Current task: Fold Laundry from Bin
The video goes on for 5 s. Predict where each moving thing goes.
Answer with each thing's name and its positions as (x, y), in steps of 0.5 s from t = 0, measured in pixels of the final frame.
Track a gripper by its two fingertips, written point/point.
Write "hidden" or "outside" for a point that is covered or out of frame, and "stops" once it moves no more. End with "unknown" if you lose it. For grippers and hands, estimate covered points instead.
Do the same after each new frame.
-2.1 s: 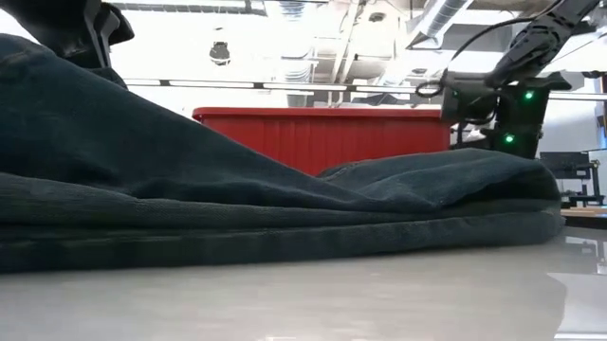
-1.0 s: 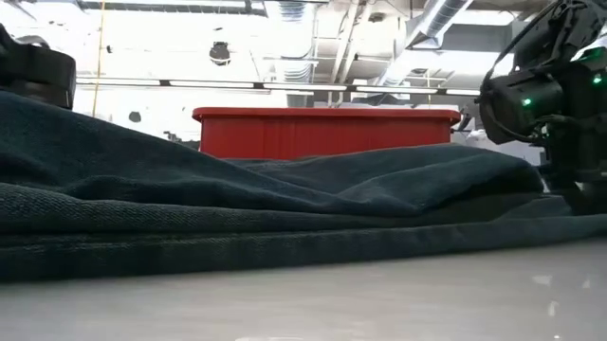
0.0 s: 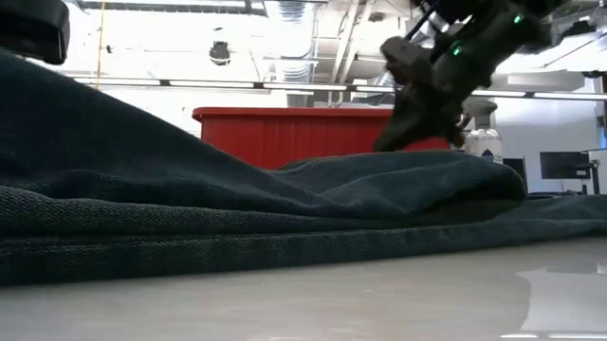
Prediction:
dark blue jeans: (242, 191) (232, 185) (222, 179) (226, 186) (234, 195) (244, 204) (254, 213) (261, 218) (261, 218) stops
robot's left gripper: outside outside outside outside (58, 12)/outside (81, 105)/(64, 72) outside outside (141, 59)/(141, 58) (136, 133)/(136, 133) (103, 202)/(103, 201)
robot's right gripper: (367, 160)/(367, 161) (364, 228)/(365, 228) (363, 227)/(365, 228) (364, 228)/(365, 228) (365, 229)/(366, 230) (366, 231)/(367, 231) (374, 240)/(375, 241) (351, 159)/(353, 162) (368, 182)/(368, 183) (373, 224)/(374, 226) (397, 184)/(398, 185)

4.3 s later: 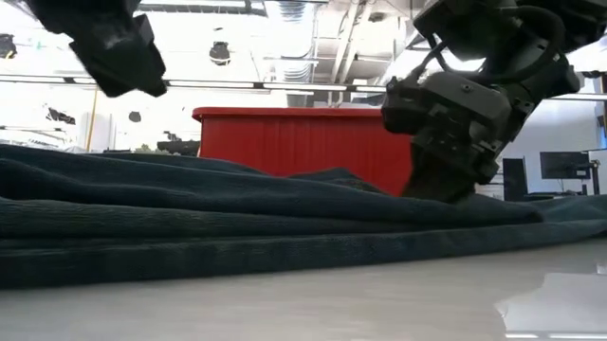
robot's left gripper: (159, 87)/(159, 86) (104, 187)/(104, 187) (102, 206)/(102, 206) (107, 207)/(107, 206) (114, 205)/(113, 205) (116, 203)/(116, 203) (171, 95)/(171, 94) (220, 56)/(219, 43) (246, 50)/(250, 30) (231, 81)/(236, 63) (214, 107)/(219, 93)
robot's right gripper: (385, 248)/(385, 248) (373, 138)/(375, 142) (399, 237)/(400, 237) (383, 144)/(385, 147) (398, 103)/(398, 109) (381, 74)/(381, 81) (412, 66)/(412, 72) (519, 148)/(539, 150) (488, 146)/(510, 149) (474, 142)/(494, 146) (474, 142)/(493, 146)

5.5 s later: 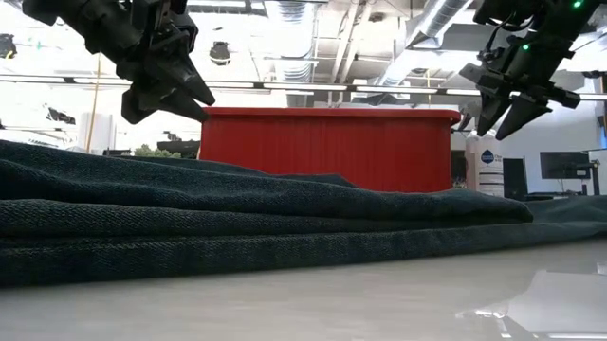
robot's right gripper: (474, 142)/(492, 145) (474, 142)/(492, 145) (474, 142)/(492, 145) (471, 141)/(490, 145) (468, 140)/(486, 144) (464, 139)/(483, 144) (461, 137)/(479, 142) (460, 135)/(477, 139) (442, 125)/(458, 132) (475, 153)/(497, 160) (409, 117)/(424, 133)

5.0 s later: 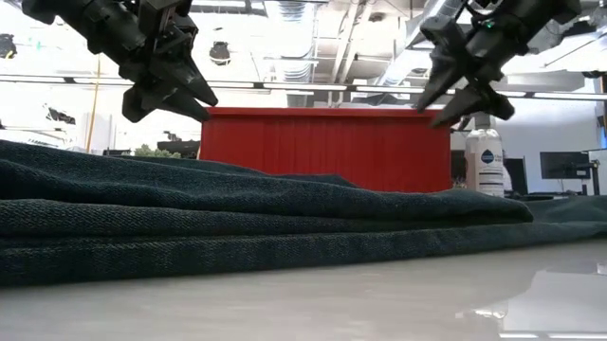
dark blue jeans: (254, 218) (254, 218) (254, 218) (254, 218) (254, 218) (254, 218) (254, 219) (255, 221) (264, 219) (275, 213) (288, 197)
robot's left gripper: (210, 114)/(216, 102) (210, 114)/(217, 101) (227, 101)/(236, 89) (283, 21)/outside (312, 4)/outside outside (303, 19)/outside (286, 60)/(281, 31) (315, 83)/(313, 71) (340, 203)/(340, 203) (344, 229)/(344, 229)
robot's right gripper: (409, 117)/(424, 133) (407, 98)/(420, 116) (434, 78)/(446, 95) (534, 150)/(563, 152) (520, 175)/(557, 171) (514, 213)/(549, 208) (541, 239)/(544, 238) (496, 221)/(498, 221) (461, 169)/(463, 169) (446, 145)/(448, 146) (431, 67)/(432, 67)

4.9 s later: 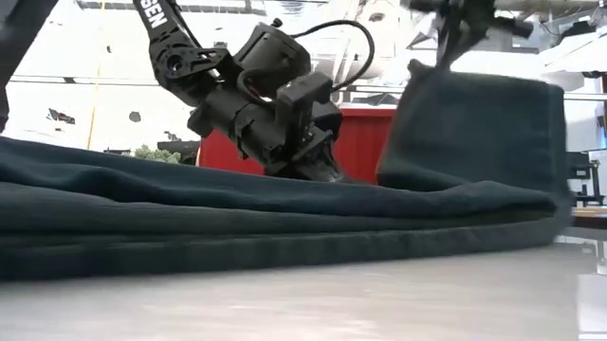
dark blue jeans: (290, 199) (281, 189) (274, 189) (268, 189) (265, 188) (247, 190) (234, 196) (231, 198) (231, 198) (231, 198) (234, 184)
robot's left gripper: (347, 224)/(347, 224) (345, 226)/(345, 226) (346, 217)/(346, 217) (307, 145)/(307, 145) (205, 54)/(205, 54) (178, 37)/(178, 37) (177, 38)/(177, 38) (184, 29)/(184, 29) outside outside outside
robot's right gripper: (434, 79)/(435, 79) (396, 43)/(397, 44) (357, 44)/(358, 45) (350, 52)/(352, 53) (328, 35)/(329, 37) (247, 104)/(249, 106) (221, 83)/(243, 106) (360, 90)/(389, 103) (337, 149)/(374, 165) (322, 174)/(351, 191) (277, 88)/(278, 89)

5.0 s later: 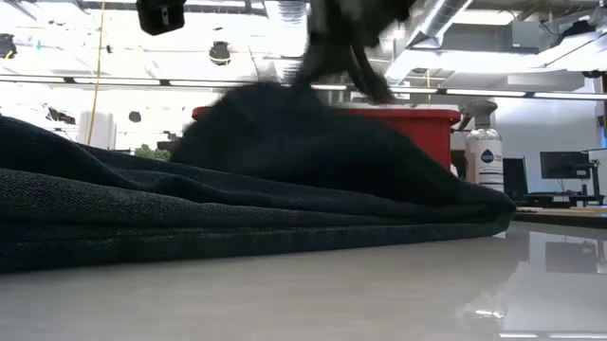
dark blue jeans: (234, 184) (205, 152) (206, 181) (207, 192) (207, 192) (207, 192) (187, 175) (190, 185) (190, 188) (175, 193) (163, 200)
robot's left gripper: outside outside outside (161, 58)/(125, 26) (215, 117)/(174, 98) (199, 160)/(167, 145) (170, 60)/(170, 60) (104, 101)/(102, 100) (99, 125)/(93, 122) (19, 122)/outside (10, 134)/outside
robot's right gripper: (277, 88)/(278, 89) outside/(174, 27) (259, 21)/(264, 64) outside/(359, 18) outside/(394, 2) outside outside/(406, 2) outside/(407, 8) outside/(409, 14) outside/(407, 16) outside/(405, 18)

